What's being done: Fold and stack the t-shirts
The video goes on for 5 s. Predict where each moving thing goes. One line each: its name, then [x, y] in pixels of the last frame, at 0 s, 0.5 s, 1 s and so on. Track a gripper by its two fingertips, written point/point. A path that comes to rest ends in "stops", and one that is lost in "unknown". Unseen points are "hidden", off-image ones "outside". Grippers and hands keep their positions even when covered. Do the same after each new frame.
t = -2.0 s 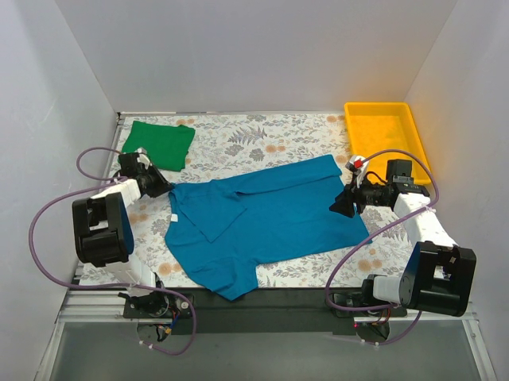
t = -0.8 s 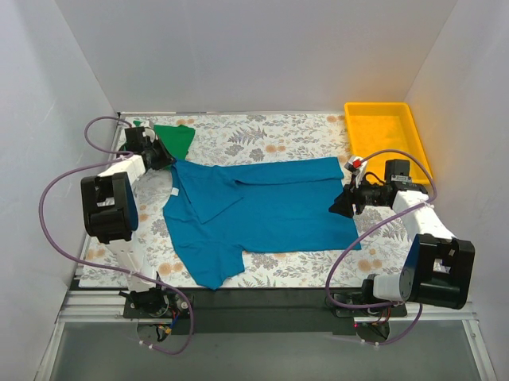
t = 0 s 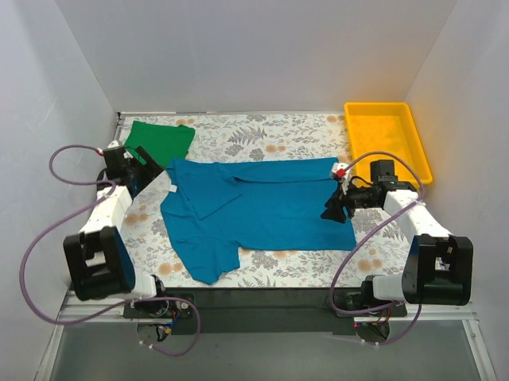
robot's left gripper: [145, 184]/[162, 168] [163, 210]/[175, 193] [144, 218]/[155, 199] [161, 244]/[169, 225] [170, 249]/[174, 239] [173, 244]/[174, 243] [169, 244]/[170, 242] [165, 246]/[172, 233] [170, 210]/[180, 198] [174, 201]/[188, 184] [170, 203]/[186, 187]
robot's right gripper: [320, 216]/[324, 206] [295, 260]/[287, 239] [224, 273]/[213, 258] [221, 280]/[213, 267] [219, 281]/[213, 269] [217, 264]/[211, 250] [232, 242]/[227, 227] [247, 225]/[244, 209] [269, 247]/[260, 224] [258, 266]/[247, 244] [249, 283]/[234, 263]

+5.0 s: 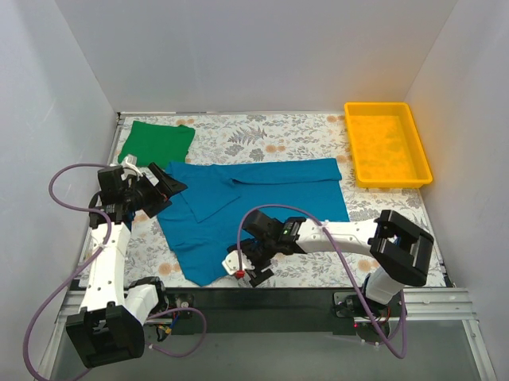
robot's left gripper: [170, 202]/[186, 185] [166, 204]/[183, 189] [165, 204]/[182, 189] [157, 200]/[176, 185] [157, 200]/[176, 185] [158, 202]/[176, 187] stops
robot's right gripper: [250, 282]/[236, 261] [233, 294]/[216, 276] [233, 297]/[216, 281] [229, 295]/[212, 279] stops

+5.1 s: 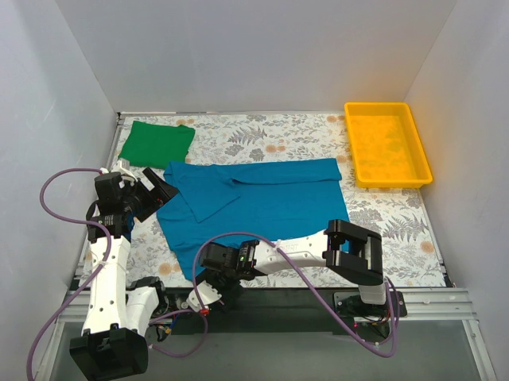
robot's left gripper: [159, 204]/[177, 189] [158, 204]/[176, 189] [156, 205]/[175, 189] [155, 204]/[174, 188] [155, 204]/[174, 188] [156, 204]/[174, 188] [159, 205]/[177, 189] [167, 208]/[183, 191] [176, 212]/[188, 194] [186, 218]/[193, 204] [203, 238]/[209, 224]
robot's right gripper: [226, 298]/[209, 281] [224, 298]/[208, 281] [217, 292]/[203, 276] [211, 284]/[201, 269] [206, 280]/[200, 270] [204, 272]/[202, 268] [205, 267]/[205, 267] [212, 261]/[212, 261] [217, 253]/[217, 253] [219, 243]/[219, 243] [220, 241]/[220, 241]

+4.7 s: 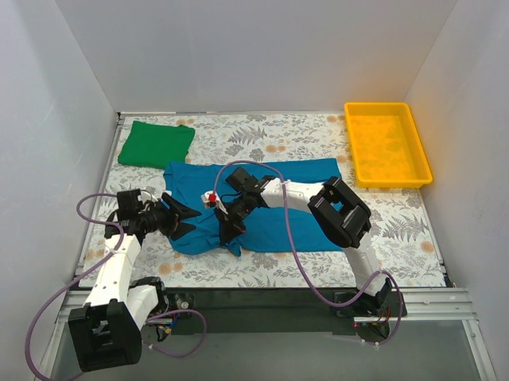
robot's left gripper: [195, 226]/[200, 213] [206, 242]/[212, 228] [212, 240]/[215, 231] [214, 236]/[215, 234] [214, 238]/[215, 236] [215, 238]/[216, 236] [215, 238]/[216, 237] [216, 238]/[216, 237] [216, 239]/[216, 238] [216, 229]/[216, 227] [215, 216]/[216, 214]
robot's right gripper: [220, 243]/[220, 243] [220, 241]/[220, 241] [220, 241]/[220, 241] [220, 243]/[219, 239] [269, 238]/[262, 219] [346, 249]/[347, 235] [352, 252]/[351, 241] [351, 253]/[350, 246] [350, 247]/[350, 247] [349, 236]/[349, 236] [349, 218]/[349, 218]

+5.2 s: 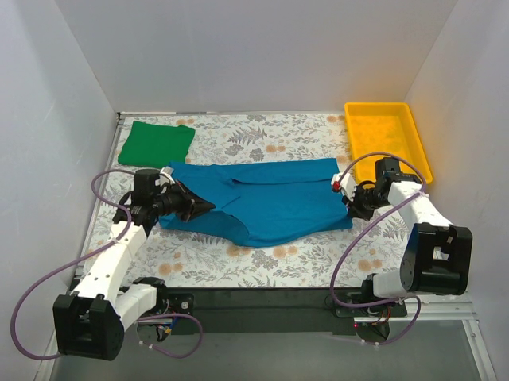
robot's left gripper: [214, 206]/[214, 205] [205, 198]/[206, 197] [200, 193]/[201, 192] [196, 189]/[196, 188] [194, 187]/[194, 186] [191, 183]/[192, 181] [191, 181]/[192, 179] [193, 178]/[194, 177] [194, 177]/[195, 175] [195, 170]/[196, 169] [196, 166]/[197, 165]
robot's right gripper: [348, 215]/[348, 215] [349, 212]/[349, 212] [350, 212]/[350, 212] [351, 212]/[351, 212] [350, 201]/[350, 201] [348, 197]/[348, 197] [346, 193]/[346, 193] [345, 192]/[345, 192] [344, 192]/[345, 191] [341, 189]/[345, 185] [336, 197]/[339, 193]

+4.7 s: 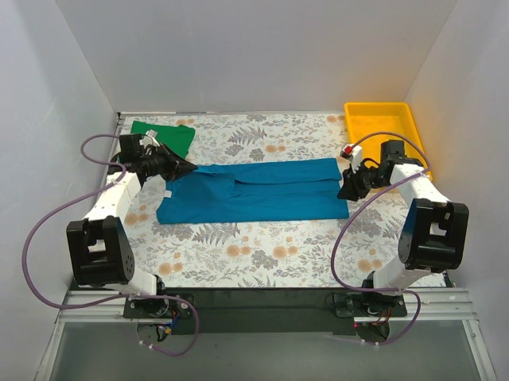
robot's left gripper: [196, 168]/[197, 166] [196, 164]/[197, 163] [195, 164]/[196, 163] [174, 155]/[183, 144] [164, 200]/[178, 186] [159, 206]/[174, 192] stops
robot's right gripper: [338, 196]/[341, 192] [336, 198]/[339, 194] [336, 198]/[339, 194] [334, 198]/[337, 194] [272, 184]/[273, 178] [228, 175]/[232, 171] [223, 175]/[228, 171] [222, 177]/[227, 174] [224, 176]/[226, 174] [224, 175]/[224, 175] [226, 170]/[226, 170]

